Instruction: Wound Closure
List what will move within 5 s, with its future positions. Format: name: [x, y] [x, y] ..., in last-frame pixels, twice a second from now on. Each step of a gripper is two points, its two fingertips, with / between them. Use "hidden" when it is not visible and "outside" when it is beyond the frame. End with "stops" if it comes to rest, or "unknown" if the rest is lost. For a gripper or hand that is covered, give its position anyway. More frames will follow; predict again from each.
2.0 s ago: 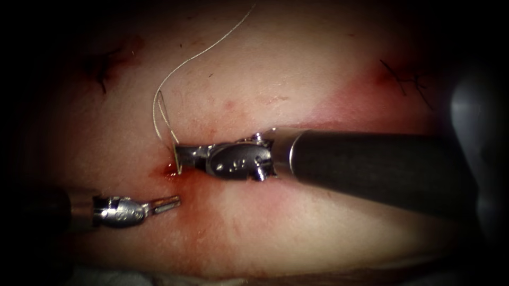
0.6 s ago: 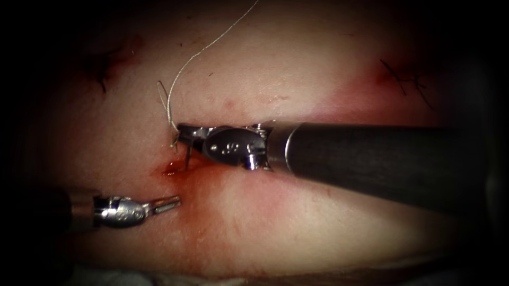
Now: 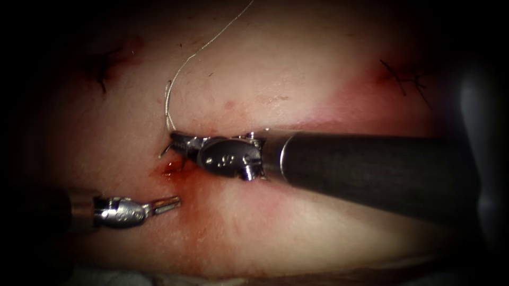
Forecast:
curved suture needle: [173, 153] [175, 155] [178, 157] [178, 158] [177, 160] [173, 163] [168, 165] [154, 166] [163, 160] [169, 157] [169, 157]
white suture thread: [173, 78] [174, 78] [172, 80] [172, 80] [170, 80] [168, 81] [167, 81] stops
right gripper: [171, 134]/[169, 143] [174, 137]/[173, 147] [177, 140]/[174, 149] [177, 142]/[174, 151] [175, 143]/[172, 152] [168, 144]/[165, 155] [167, 147]/[163, 157] [167, 160]/[166, 172] [176, 159]/[172, 181] [183, 157]/[181, 187] [186, 153]/[196, 189]

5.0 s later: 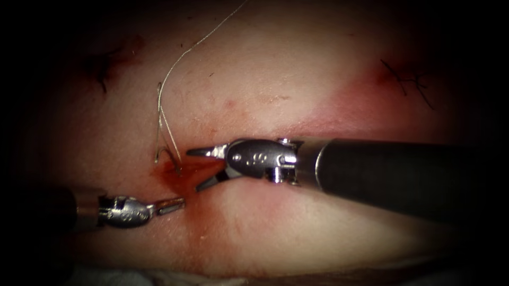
curved suture needle: [169, 157] [169, 157] [169, 157] [169, 156] [170, 159] [175, 163] [177, 183] [178, 207] [178, 200] [177, 192] [177, 184]
white suture thread: [165, 83] [165, 83] [165, 83] [167, 81] [168, 82] [174, 82] [173, 89] [171, 97] [173, 96] [175, 94] [177, 93]
left gripper: [183, 199]/[185, 206] [183, 199]/[185, 206] [182, 199]/[184, 206] [182, 199]/[184, 206] [181, 199]/[183, 206] [179, 203]/[181, 210] [179, 203]/[181, 211] [179, 203]/[181, 211] [176, 200]/[182, 214] [173, 196]/[182, 218] [169, 193]/[183, 222]
right gripper: [186, 153]/[196, 189] [172, 141]/[182, 176] [153, 142]/[162, 176] [149, 144]/[153, 159] [151, 147]/[152, 158] [162, 147]/[160, 157] [164, 163]/[162, 174] [165, 184]/[163, 195] [189, 176]/[187, 193] [213, 168]/[210, 191] [238, 160]/[234, 189]

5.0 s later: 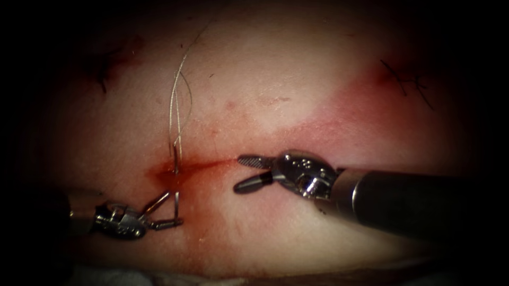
curved suture needle: [177, 184] [175, 183] [173, 177] [169, 221] [152, 246] [138, 223] [116, 176] [94, 129] [82, 108] [86, 127] [89, 145]
white suture thread: [177, 93] [177, 93] [177, 95] [166, 114] [164, 130] [157, 128] [159, 129] [160, 130] [162, 134] [164, 141] [166, 148]
left gripper: [169, 193]/[183, 222] [176, 192]/[187, 214] [174, 199]/[179, 207] [179, 249]/[184, 259] outside outside outside outside [95, 141]/[103, 155] [97, 158]/[105, 172] [100, 175]/[107, 189]
right gripper: [238, 160]/[234, 189] [235, 164]/[231, 195] [236, 167]/[232, 196] [235, 168]/[232, 198] [239, 165]/[236, 195] [229, 164]/[226, 196] [202, 168]/[198, 201] [175, 172]/[169, 206] [157, 187]/[152, 219] [155, 219]/[152, 243] [153, 252]/[151, 267]

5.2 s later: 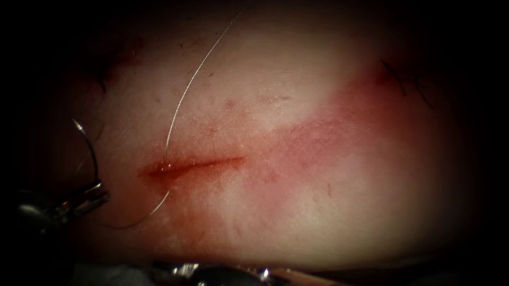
curved suture needle: [90, 153] [58, 118] [61, 120] [64, 122] [66, 123] [74, 127] [83, 132] stops
white suture thread: [167, 151] [166, 157] [166, 157] [166, 157] [169, 171] [169, 168] [168, 151] stops
left gripper: [101, 182]/[108, 196] [68, 144]/[75, 157] [72, 147]/[80, 160] [75, 149]/[82, 162] [78, 150]/[85, 164] [86, 155]/[93, 169] [95, 160]/[102, 174] stops
right gripper: [153, 265]/[151, 276] [192, 195]/[193, 234] [160, 183]/[164, 218] [154, 179]/[159, 212] [168, 230]/[169, 248] [176, 261]/[176, 270] outside [195, 218]/[201, 256] [152, 179]/[161, 211] [159, 204]/[162, 217] outside

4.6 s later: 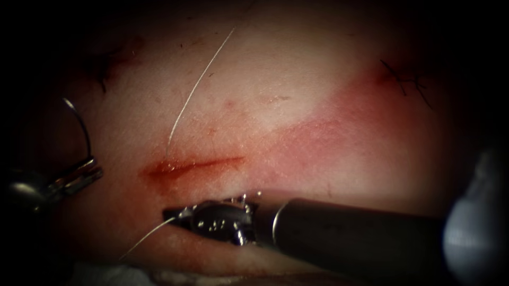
white suture thread: [169, 153] [168, 148] [168, 149] [168, 149] [168, 149] [167, 152] [166, 151] [168, 142] stops
right gripper: [162, 211]/[164, 219] outside outside [171, 194]/[176, 231] [148, 181]/[154, 207] [152, 200]/[155, 212] outside outside outside [229, 213]/[234, 256] [185, 184]/[194, 217]

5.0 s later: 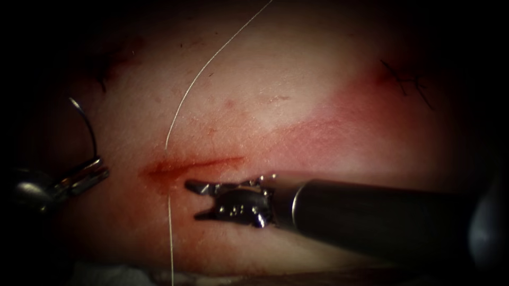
white suture thread: [169, 140] [169, 141] [169, 143] [166, 148] [165, 151] [165, 151] [165, 151] [165, 151] [165, 151] [167, 158] [169, 167]
right gripper: [185, 184]/[194, 217] [194, 223]/[199, 245] [202, 262]/[205, 273] outside outside outside outside [200, 176]/[207, 208] [166, 176]/[176, 206] [171, 212]/[177, 233] [191, 258]/[192, 267]

